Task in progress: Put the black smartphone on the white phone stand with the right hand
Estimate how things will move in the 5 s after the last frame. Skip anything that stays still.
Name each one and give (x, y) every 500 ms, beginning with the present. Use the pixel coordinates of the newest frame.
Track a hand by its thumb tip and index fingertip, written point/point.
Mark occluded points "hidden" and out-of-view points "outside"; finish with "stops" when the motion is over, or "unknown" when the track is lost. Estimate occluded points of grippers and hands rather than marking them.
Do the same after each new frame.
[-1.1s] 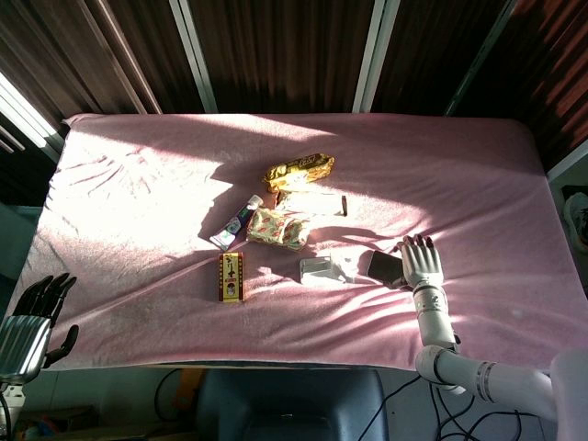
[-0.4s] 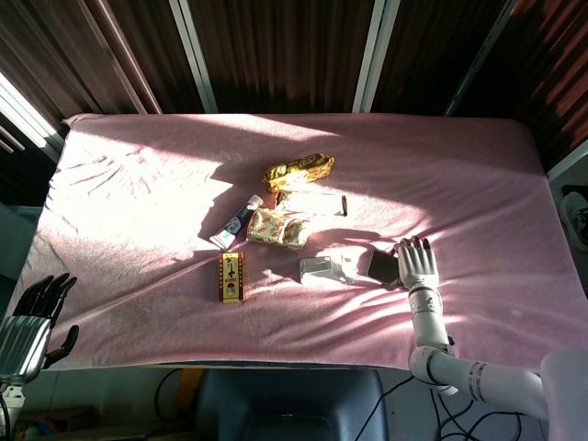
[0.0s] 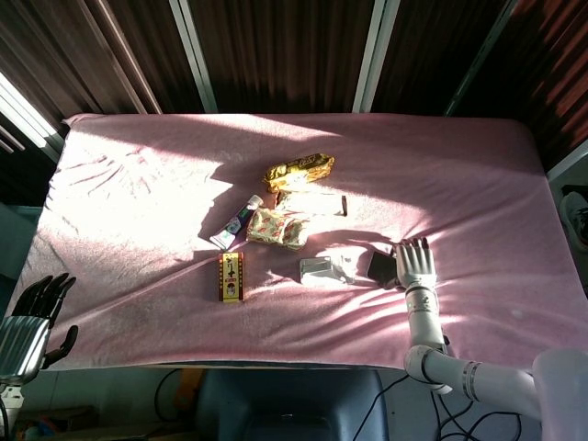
black smartphone: (393, 271) (390, 272) (387, 271) (379, 261) (356, 246) (333, 251) (322, 258) (322, 262) stops
right robot hand: (384, 288)/(391, 248) (379, 287)/(388, 253) (376, 286)/(386, 252) (367, 275)/(379, 242) (345, 265)/(355, 227) (319, 268)/(324, 231) (311, 274)/(312, 240) (310, 278)/(311, 244) (312, 278)/(312, 245) (324, 279)/(328, 225) (389, 298)/(402, 235)

